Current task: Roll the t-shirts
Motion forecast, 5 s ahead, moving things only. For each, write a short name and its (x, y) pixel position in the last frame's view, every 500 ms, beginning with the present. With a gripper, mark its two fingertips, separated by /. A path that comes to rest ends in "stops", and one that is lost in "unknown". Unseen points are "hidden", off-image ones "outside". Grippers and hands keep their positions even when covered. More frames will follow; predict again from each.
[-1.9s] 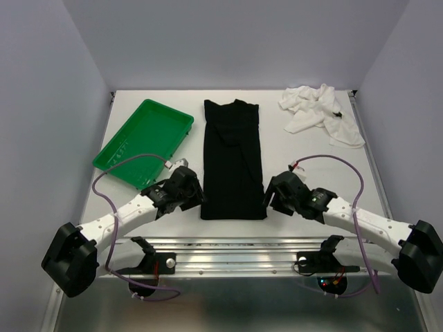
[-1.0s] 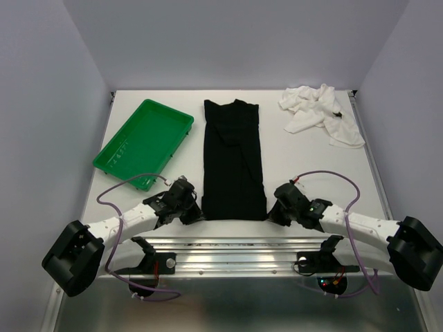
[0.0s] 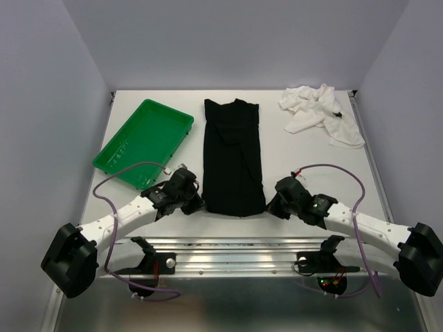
black t-shirt: (233, 160) (232, 155) (232, 148) stops
robot's left gripper: (206, 206)/(206, 206) (206, 194)/(206, 194) (204, 183)/(204, 183) (204, 179)/(206, 178) (195, 171)/(207, 166) (219, 180)/(219, 180) (221, 175)/(221, 175) (220, 171)/(220, 171) (225, 175)/(225, 175) (210, 176)/(210, 176) (209, 177)/(209, 177)
robot's right gripper: (264, 208)/(264, 208) (262, 195)/(262, 195) (264, 181)/(264, 181) (262, 176)/(262, 176) (258, 168)/(266, 171) (255, 178)/(255, 178) (256, 177)/(256, 177) (249, 169)/(249, 169) (235, 181)/(235, 181) (248, 178)/(248, 178) (259, 181)/(259, 181)

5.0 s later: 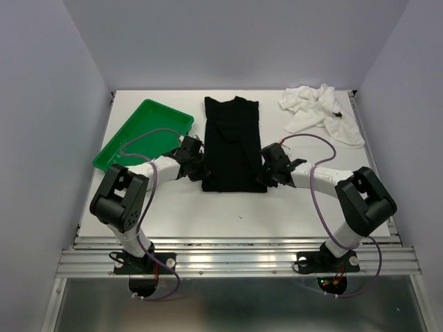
black t-shirt: (233, 147) (235, 163) (233, 169) (233, 169) (233, 169) (233, 169) (233, 166) (232, 161) (230, 154) (229, 151) (231, 160)
robot's left gripper: (209, 177)/(209, 177) (210, 193)/(210, 193) (203, 204)/(203, 204) (192, 216)/(204, 211) (199, 218)/(206, 214) (204, 215)/(204, 215) (205, 207)/(205, 207) (206, 195)/(206, 195) (205, 180)/(205, 180) (204, 176)/(204, 176) (207, 200)/(207, 200)
robot's right gripper: (259, 181)/(259, 181) (263, 198)/(263, 198) (270, 201)/(270, 201) (268, 210)/(276, 215) (264, 213)/(269, 217) (265, 215)/(265, 215) (266, 207)/(266, 207) (264, 198)/(264, 198) (258, 186)/(258, 186) (257, 180)/(257, 180) (263, 202)/(263, 202)

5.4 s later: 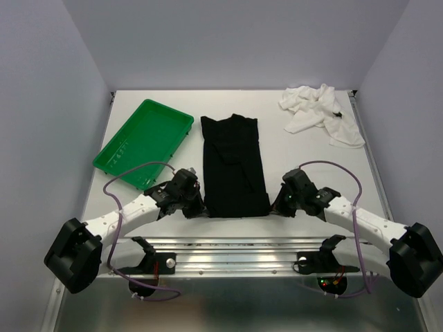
black t-shirt: (234, 169) (233, 174) (232, 170) (231, 162) (231, 158) (233, 170) (233, 178) (232, 171) (231, 164) (231, 160) (231, 160)
robot's left gripper: (209, 213)/(209, 213) (207, 218)/(207, 218) (206, 202)/(206, 202) (203, 185)/(203, 185) (204, 188)/(204, 188) (208, 218)/(208, 218) (204, 223)/(204, 223) (202, 201)/(202, 201) (205, 181)/(205, 181) (198, 177)/(206, 175) (202, 165)/(202, 165)
robot's right gripper: (267, 212)/(267, 212) (269, 217)/(269, 217) (265, 200)/(265, 200) (261, 188)/(261, 188) (263, 191)/(263, 191) (267, 217)/(267, 217) (269, 218)/(269, 218) (264, 203)/(264, 203) (262, 183)/(262, 183) (258, 171)/(267, 174) (256, 170)/(256, 170)

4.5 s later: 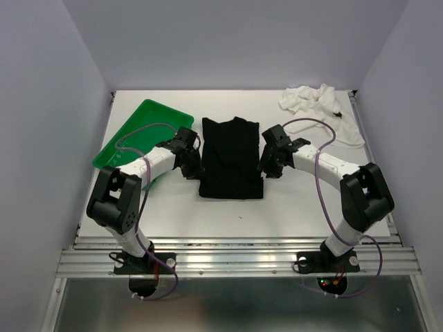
black t-shirt: (231, 160) (231, 160) (231, 159) (231, 159) (231, 159) (231, 159) (232, 160) (231, 160) (235, 164) (249, 182) (249, 182)
robot's left gripper: (201, 178)/(205, 176) (199, 161)/(199, 161) (207, 178)/(207, 178) (204, 174)/(204, 174) (224, 180)/(224, 180) (218, 178)/(218, 178) (210, 184)/(210, 184) (211, 186)/(211, 186) (214, 187)/(214, 187) (210, 175)/(210, 175) (202, 141)/(202, 141)
robot's right gripper: (259, 173)/(266, 176) (258, 166)/(258, 166) (255, 177)/(255, 177) (257, 175)/(257, 175) (239, 182)/(239, 182) (247, 175)/(247, 175) (255, 186)/(255, 186) (256, 185)/(256, 185) (258, 191)/(258, 191) (239, 216)/(239, 216) (226, 208)/(240, 204)

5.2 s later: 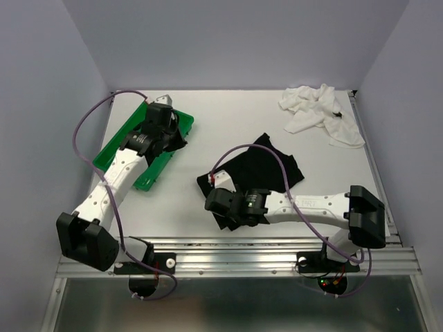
robot's left gripper: (186, 142)/(186, 142) (178, 179)/(194, 171) (187, 196)/(203, 188) (197, 190)/(211, 181) (202, 187)/(214, 177) (210, 178)/(210, 178) (208, 179)/(208, 179) (206, 180)/(206, 180) (205, 181)/(205, 181) (195, 176)/(209, 166) (193, 176)/(205, 168)
robot's right gripper: (221, 217)/(236, 208) (229, 221)/(233, 218) (230, 212)/(231, 212) (228, 207)/(228, 207) (227, 209)/(227, 209) (229, 212)/(231, 211) (220, 211)/(238, 200) (221, 214)/(235, 203) (230, 205)/(230, 205) (225, 206)/(225, 206) (221, 209)/(222, 209)

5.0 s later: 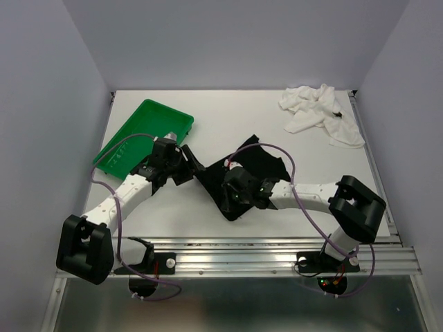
robot's left gripper: (193, 176)/(205, 169) (202, 179)/(204, 178) (213, 179)/(213, 179) (217, 176)/(217, 176) (217, 176)/(217, 176) (219, 176)/(219, 176) (219, 175)/(219, 175) (221, 170)/(221, 170) (219, 178)/(219, 178) (216, 175)/(216, 175) (211, 173)/(211, 173)
robot's right gripper: (221, 209)/(222, 209) (224, 210)/(224, 210) (227, 211)/(227, 211) (229, 208)/(242, 212) (245, 203)/(256, 204) (240, 200)/(244, 200) (251, 207)/(254, 207) (233, 195)/(236, 195) (234, 193)/(237, 192) (244, 210)/(247, 209) (244, 202)/(247, 202)

